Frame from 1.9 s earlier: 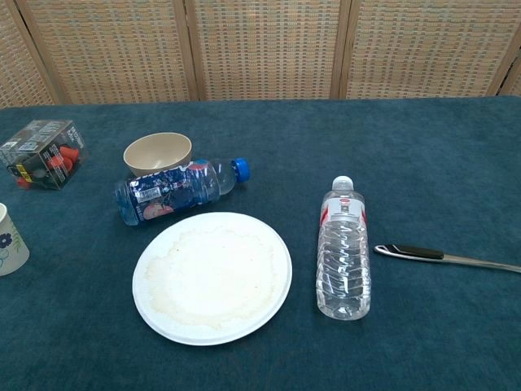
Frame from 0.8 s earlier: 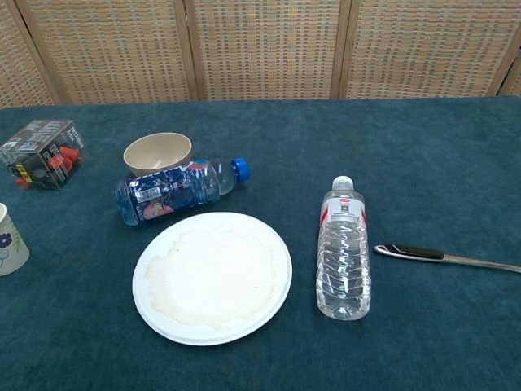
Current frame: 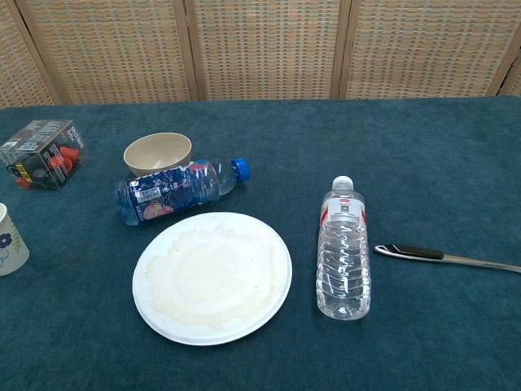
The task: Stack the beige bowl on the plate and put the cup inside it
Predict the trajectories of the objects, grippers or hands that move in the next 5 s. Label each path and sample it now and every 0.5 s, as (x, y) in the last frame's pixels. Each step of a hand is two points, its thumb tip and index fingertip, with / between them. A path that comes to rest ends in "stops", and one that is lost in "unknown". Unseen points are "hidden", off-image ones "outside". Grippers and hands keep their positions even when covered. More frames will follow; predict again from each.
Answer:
beige bowl: (158, 156) (158, 156) (158, 156) (158, 156) (158, 156) (157, 156) (152, 157) (140, 129) (156, 99) (181, 131) (199, 181)
five-fingered robot hand: outside outside (58, 141)/(78, 119) (91, 157)/(110, 139) (116, 167)/(133, 152) (129, 172)/(136, 165) (126, 166)/(132, 161) (110, 119)/(117, 116) (118, 82)/(126, 80) (132, 109)/(142, 108) (149, 162)/(159, 159)

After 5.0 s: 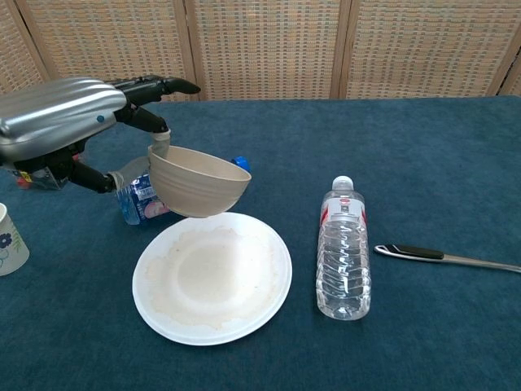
beige bowl: (199, 181) (220, 231) (222, 240) (214, 250) (203, 256) stops
five-fingered robot hand: (149, 162)/(159, 159) (177, 214)/(186, 213) (181, 227)/(190, 225) (170, 255)/(197, 229) (150, 267)/(198, 212) (107, 219)/(150, 161) outside outside outside outside outside

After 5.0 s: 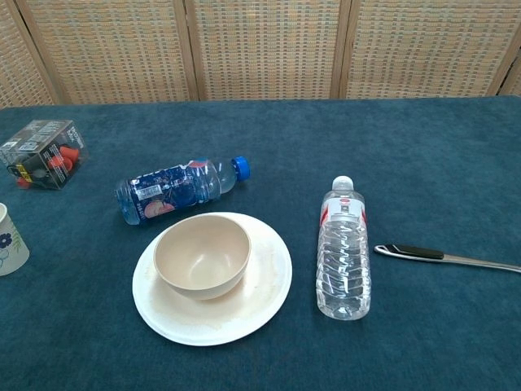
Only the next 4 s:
white floral paper cup: (2, 239) (1, 242) (7, 201) (65, 168) (147, 180) (190, 215) (195, 241) (199, 248) (201, 248)
five-fingered robot hand: outside outside outside (76, 177)/(72, 161) (124, 200)/(122, 188) (165, 233)/(167, 222) (163, 261)/(170, 243) (156, 268)/(198, 226) (107, 176)/(162, 73)

